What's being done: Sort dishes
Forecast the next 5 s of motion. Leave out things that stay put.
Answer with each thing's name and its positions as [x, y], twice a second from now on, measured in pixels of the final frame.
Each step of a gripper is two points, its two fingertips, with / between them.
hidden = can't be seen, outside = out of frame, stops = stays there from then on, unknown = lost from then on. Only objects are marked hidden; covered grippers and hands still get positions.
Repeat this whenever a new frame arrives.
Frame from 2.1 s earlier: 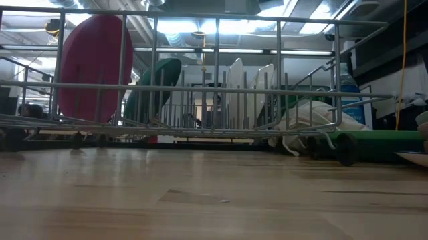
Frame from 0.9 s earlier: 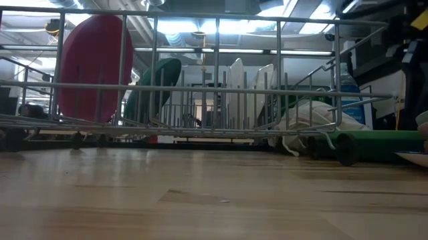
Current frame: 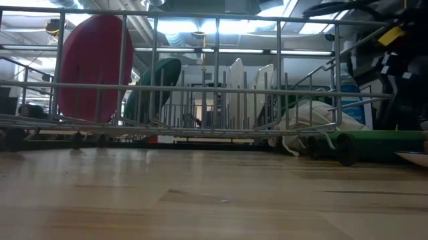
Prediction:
light green plate: [370, 140] [370, 140] [370, 140] [368, 141] [369, 124] [371, 95] [372, 66] [358, 39] [334, 14] [312, 1] hidden
white cloth: [314, 125] [314, 125] [314, 125] [316, 125] [315, 123] [312, 121] [309, 118] [310, 113] [315, 107] [324, 113] [323, 124]
black robot gripper: [378, 132]/[405, 131] [377, 132]/[408, 132] [388, 138]/[413, 133] [396, 148]/[410, 136] [400, 128]/[410, 115] [401, 89]/[410, 76] [403, 49]/[410, 37] outside outside outside outside

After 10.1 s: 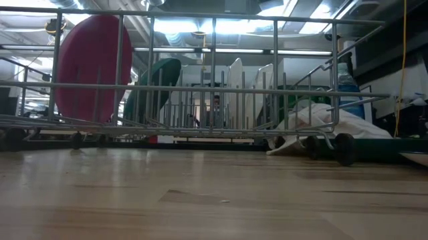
light green plate: hidden hidden hidden hidden hidden [211, 2] [205, 25] [194, 42] [177, 53] [167, 52] [165, 56]
dark green plate: [152, 92] [152, 92] [152, 92] [152, 92] [152, 92] [152, 92] [152, 92] [152, 92] [148, 90] [142, 88] [142, 88]
black robot gripper: outside outside outside outside outside outside outside [189, 25]/[197, 29] [173, 31]/[183, 33] [164, 27]/[174, 29] [161, 31]/[171, 33]

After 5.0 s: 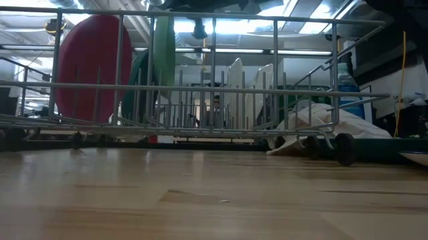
light green plate: [165, 56] [167, 63] [170, 71] [173, 78] [176, 85] [179, 92] [183, 93] [184, 93] [183, 92] [185, 88] [185, 89]
white plate: [235, 94] [235, 94] [235, 94] [236, 94] [236, 94] [237, 94] [241, 95] stops
black robot gripper: [161, 31]/[171, 33] [163, 33]/[174, 35] [165, 35]/[177, 38] [169, 39]/[180, 42] [176, 49]/[186, 54] [184, 58]/[192, 65] [190, 60]/[197, 69] [193, 60]/[200, 69] [195, 58]/[201, 66] [197, 53]/[205, 59] [200, 55]/[209, 60]

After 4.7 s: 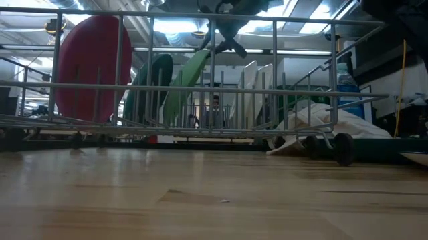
black robot gripper: [198, 52]/[206, 57] [201, 57]/[211, 61] [201, 57]/[211, 62] [197, 53]/[205, 59] [199, 53]/[207, 59] [231, 37]/[237, 42] outside outside [364, 72]/[377, 75] [373, 75]/[386, 78] [388, 79]/[403, 83]

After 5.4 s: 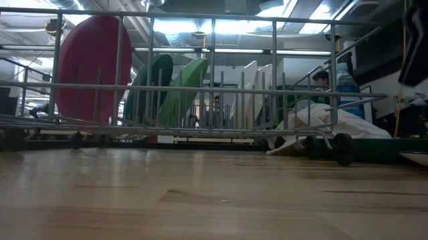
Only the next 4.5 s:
dark green plate: [374, 150] [374, 150] [374, 150] [374, 150] [374, 150] [374, 144] [374, 138] [378, 133] [391, 131] [399, 131]
wire dish rack: [188, 85] [188, 85] [184, 87] [181, 87] [177, 88] [175, 88] [172, 87] stops
pink plate: [93, 70] [93, 70] [92, 71] [90, 72] [88, 73] [85, 73] [83, 72] stops
black robot gripper: [400, 83]/[416, 87] [413, 113]/[425, 116] [380, 143]/[405, 138] [382, 148]/[404, 140] [384, 154]/[403, 141] [395, 142]/[410, 129] [405, 129]/[418, 117] [416, 112]/[425, 101] [423, 106]/[427, 95] [427, 107]/[427, 95]

